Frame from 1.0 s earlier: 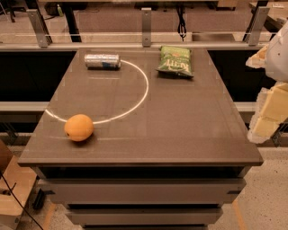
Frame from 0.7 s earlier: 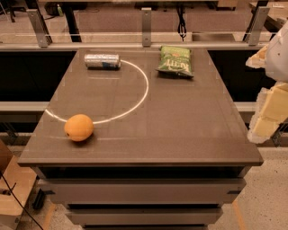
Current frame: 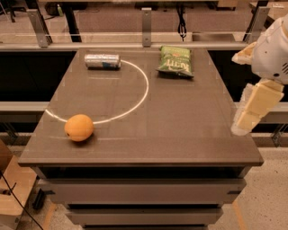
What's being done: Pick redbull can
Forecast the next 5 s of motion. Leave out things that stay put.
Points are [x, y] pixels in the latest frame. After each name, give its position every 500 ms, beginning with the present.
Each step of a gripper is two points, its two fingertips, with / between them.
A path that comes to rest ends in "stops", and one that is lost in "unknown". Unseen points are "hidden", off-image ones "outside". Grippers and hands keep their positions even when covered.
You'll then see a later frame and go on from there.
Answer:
robot gripper: [238, 131]/[234, 59] [219, 123]/[220, 56] [200, 114]/[206, 53] [178, 104]/[188, 48] [155, 92]/[168, 43] [140, 83]/[156, 40] [136, 77]/[154, 39] [131, 77]/[150, 40] [123, 75]/[144, 41] [113, 78]/[133, 46] [103, 80]/[122, 50]

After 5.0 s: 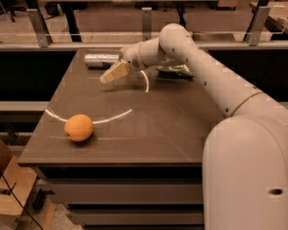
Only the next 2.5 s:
silver and blue Red Bull can: [103, 61] [102, 61] [99, 61] [97, 62] [97, 57] [95, 52]
robot gripper: [103, 80]/[122, 50] [99, 78]/[117, 49] [100, 73]/[113, 51] [103, 67]/[110, 55] [103, 61]/[109, 50] [103, 55]/[108, 44]

